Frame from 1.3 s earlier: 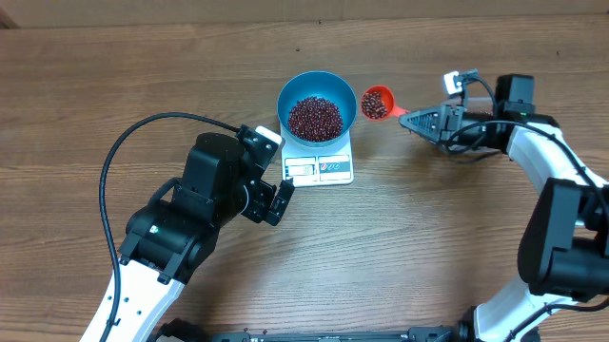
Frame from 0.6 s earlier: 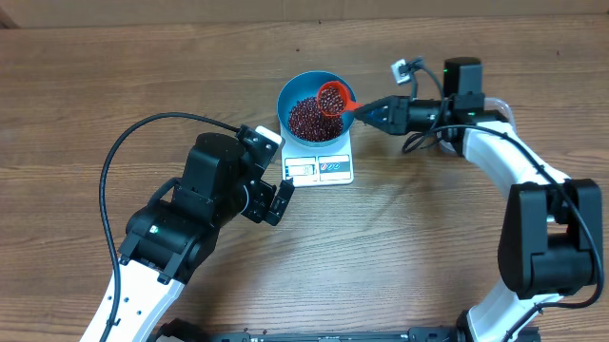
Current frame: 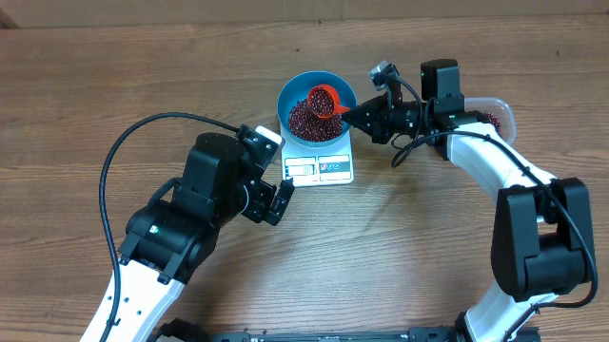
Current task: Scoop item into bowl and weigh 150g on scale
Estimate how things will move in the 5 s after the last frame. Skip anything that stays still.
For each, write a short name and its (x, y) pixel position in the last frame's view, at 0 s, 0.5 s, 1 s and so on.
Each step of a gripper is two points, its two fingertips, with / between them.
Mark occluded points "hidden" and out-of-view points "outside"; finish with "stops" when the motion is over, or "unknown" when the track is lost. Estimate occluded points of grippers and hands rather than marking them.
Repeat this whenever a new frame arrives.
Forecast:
red measuring scoop: (327, 104) (328, 97) (329, 90) (329, 83) (330, 83) (332, 85) (350, 84) (448, 71) (483, 96) hidden hidden
robot's right gripper: (345, 116)/(345, 116) (345, 108)/(345, 108) (347, 101)/(347, 101) (349, 97)/(349, 97) (350, 97)/(350, 97) (352, 98)/(352, 98) (370, 97)/(370, 97) (457, 87)/(457, 87) (487, 126)/(487, 126) (478, 137)/(478, 137) (487, 142)/(487, 142)

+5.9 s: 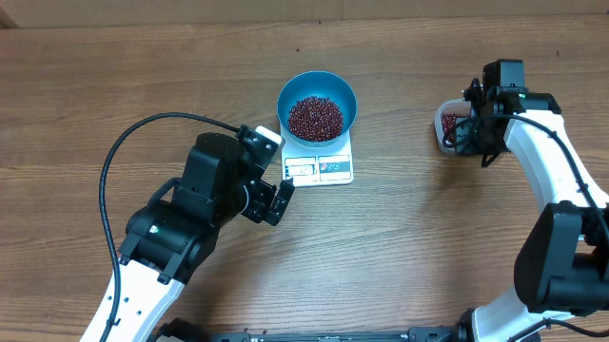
red measuring scoop: hidden hidden (463, 123) (461, 125) (464, 124) (474, 123) (478, 117) (472, 105) (422, 102) (373, 100) (347, 97)
robot's right gripper: (466, 145)/(466, 145) (460, 144)/(460, 144) (465, 142)/(465, 142) (458, 143)/(458, 143) (462, 137)/(462, 137) (475, 136)/(475, 136) (488, 136)/(488, 136) (481, 124)/(481, 124) (432, 121)/(432, 121) (386, 120)/(386, 120) (362, 111)/(362, 111)

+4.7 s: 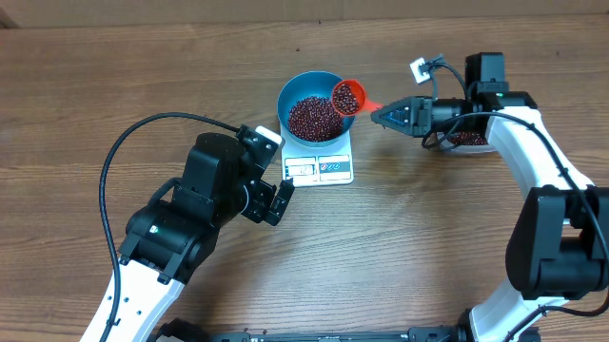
red measuring scoop: (353, 99) (343, 95) (335, 98) (333, 97) (334, 85) (334, 84) (333, 87) (330, 93) (327, 99) (322, 90) (323, 105)
robot's right gripper: (373, 117)/(373, 117) (358, 111)/(358, 111) (354, 113)/(354, 113) (354, 110)/(354, 110) (355, 96)/(355, 96) (355, 97)/(355, 97) (355, 100)/(355, 100) (349, 119)/(349, 119) (345, 113)/(345, 113) (346, 108)/(346, 108) (344, 114)/(344, 114)

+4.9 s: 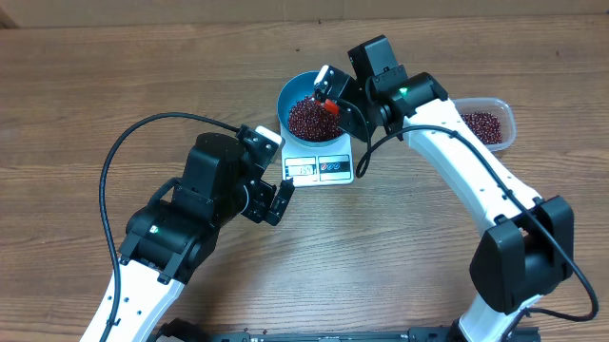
red measuring scoop: (325, 103) (312, 112) (317, 107) (319, 111) (314, 107) (312, 112) (309, 120) (326, 106) (325, 104) (330, 105) (331, 110)
robot's right gripper: (346, 113)/(346, 113) (333, 120)/(333, 120) (338, 112)/(338, 112) (341, 126)/(341, 126) (332, 121)/(332, 121) (333, 126)/(333, 126) (326, 133)/(326, 133) (342, 120)/(342, 120) (344, 117)/(344, 117) (358, 118)/(358, 118) (347, 126)/(347, 126)

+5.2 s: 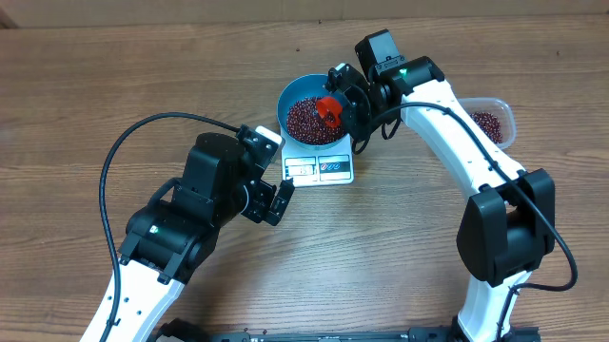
red measuring scoop: (331, 112) (326, 113) (316, 117) (310, 114) (310, 105) (313, 104) (321, 104) (327, 105) (321, 115) (320, 108) (321, 102)
robot's right gripper: (347, 126)/(347, 126) (340, 127)/(340, 127) (337, 132)/(337, 132) (321, 125)/(321, 125) (326, 118)/(326, 118) (332, 114)/(332, 114) (339, 113)/(339, 113) (342, 119)/(342, 119) (334, 129)/(334, 129) (324, 128)/(324, 128) (336, 116)/(336, 116)

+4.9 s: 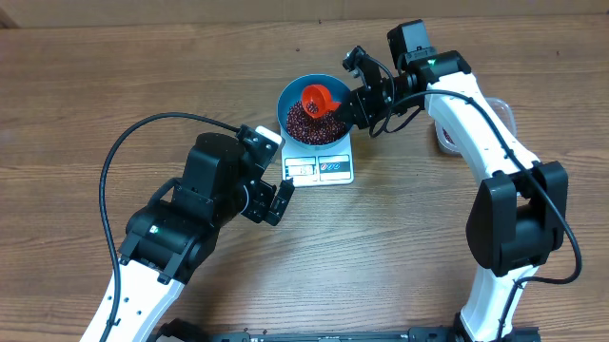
red measuring scoop: (320, 103) (327, 102) (334, 106) (322, 114) (310, 115) (316, 106) (319, 108) (328, 114) (328, 115) (316, 119) (306, 116)
robot's right gripper: (337, 116)/(337, 116) (338, 116)/(338, 116) (345, 123)/(345, 123) (338, 131)/(338, 131) (324, 129)/(324, 129) (333, 121)/(333, 121) (337, 121)/(337, 121) (343, 128)/(343, 128) (345, 130)/(345, 130) (326, 136)/(326, 136) (324, 129)/(324, 129)

